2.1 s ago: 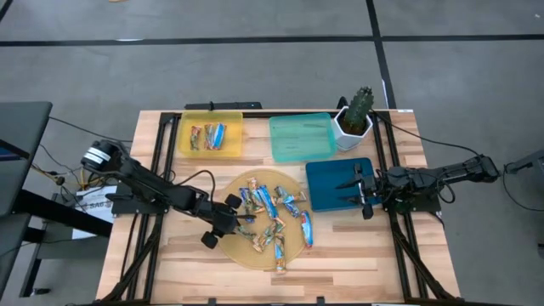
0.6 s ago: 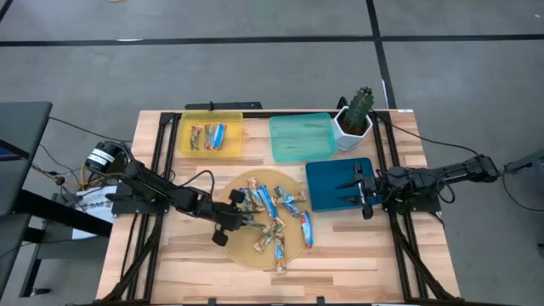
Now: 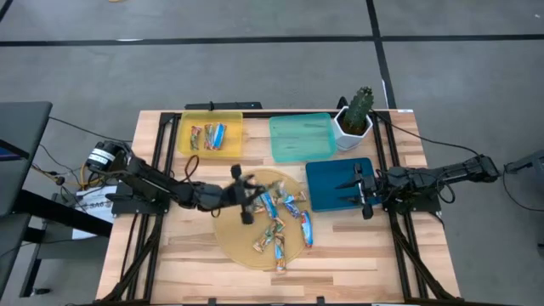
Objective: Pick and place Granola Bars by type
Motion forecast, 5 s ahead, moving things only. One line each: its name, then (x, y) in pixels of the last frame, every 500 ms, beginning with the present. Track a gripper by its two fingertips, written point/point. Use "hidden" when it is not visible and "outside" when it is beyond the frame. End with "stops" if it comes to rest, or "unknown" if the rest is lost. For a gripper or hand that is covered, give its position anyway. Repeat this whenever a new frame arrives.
granola bar in tan wrapper: (270, 186) (267, 149) (260, 125) (271, 122) (285, 122) (280, 125) (278, 132) (278, 132) (281, 142) stops
left gripper: (264, 190)/(264, 187) (264, 155)/(261, 153) (260, 133)/(256, 131) (271, 130)/(268, 128) (285, 130)/(281, 128) (282, 132)/(278, 130) (280, 136)/(275, 135) (280, 136)/(274, 135) (282, 139)/(272, 134) (288, 138)/(275, 133) (294, 154)/(287, 146)

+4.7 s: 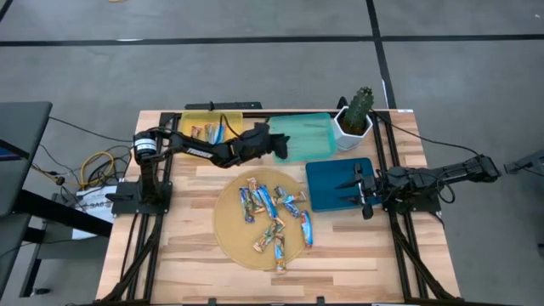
granola bar in tan wrapper: (291, 198) (291, 198) (291, 198) (291, 198) (291, 198) (290, 197) (289, 196) (288, 196) (287, 196) (290, 190) (280, 181)
left gripper: (290, 138)/(277, 133) (297, 162)/(292, 153) (292, 190)/(292, 180) (290, 200)/(291, 189) (288, 203)/(289, 193) (287, 202)/(287, 193) (285, 199)/(285, 194) (284, 198)/(284, 194) (284, 197)/(284, 194) (287, 193)/(287, 190) (278, 183)/(278, 179)

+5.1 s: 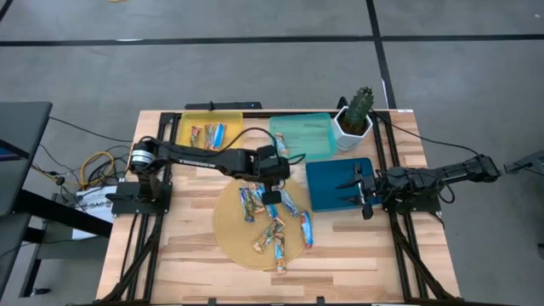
granola bar in tan wrapper: (278, 178) (280, 156) (282, 133) (286, 129) (290, 129) (295, 130) (294, 136) (301, 142) stops
left gripper: (275, 180)/(276, 177) (278, 160)/(277, 157) (281, 139)/(278, 137) (285, 135)/(282, 133) (290, 136)/(287, 134) (295, 136)/(292, 134) (295, 139)/(291, 138) (298, 142)/(288, 137) (299, 149)/(291, 143) (300, 156)/(293, 149) (278, 180)/(282, 173)

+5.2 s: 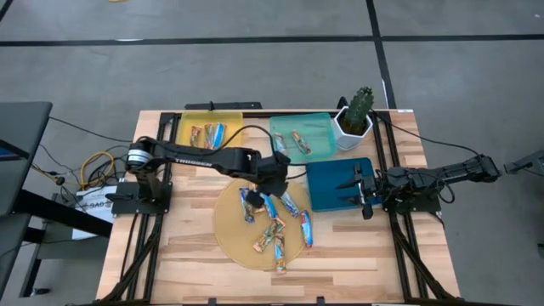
left gripper: (269, 188)/(276, 182) (261, 190)/(269, 184) (258, 193)/(267, 187) (254, 195)/(264, 190) (251, 197)/(261, 193) stops

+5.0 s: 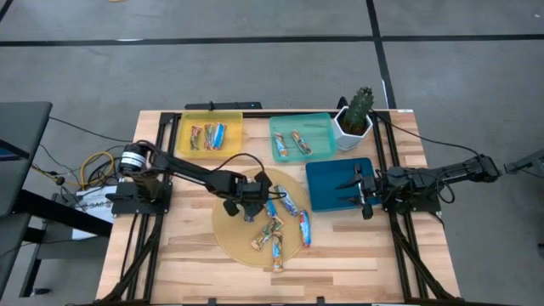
granola bar in tan wrapper: (255, 194) (266, 186) (271, 179) (276, 172) (276, 136) (279, 129) (282, 124) (288, 127) (288, 128) (290, 133) (291, 137)
left gripper: (253, 196)/(258, 194) (264, 188)/(266, 184) (271, 181)/(272, 177) (277, 173)/(277, 169) (279, 136)/(275, 133) (281, 130)/(277, 128) (284, 127)/(280, 124) (290, 130)/(286, 129) (290, 132)/(285, 129) (289, 135)/(283, 131) (289, 138)/(281, 132)

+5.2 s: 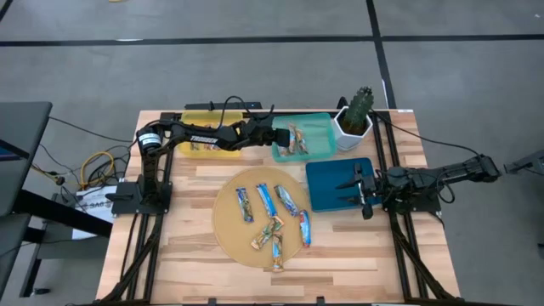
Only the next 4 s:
left gripper: (289, 139)/(280, 133) (294, 157)/(290, 150) (299, 174)/(299, 167) (301, 194)/(304, 186) (295, 215)/(301, 208) (287, 233)/(293, 225) (280, 241)/(286, 233) (276, 240)/(281, 230) (272, 237)/(276, 227)

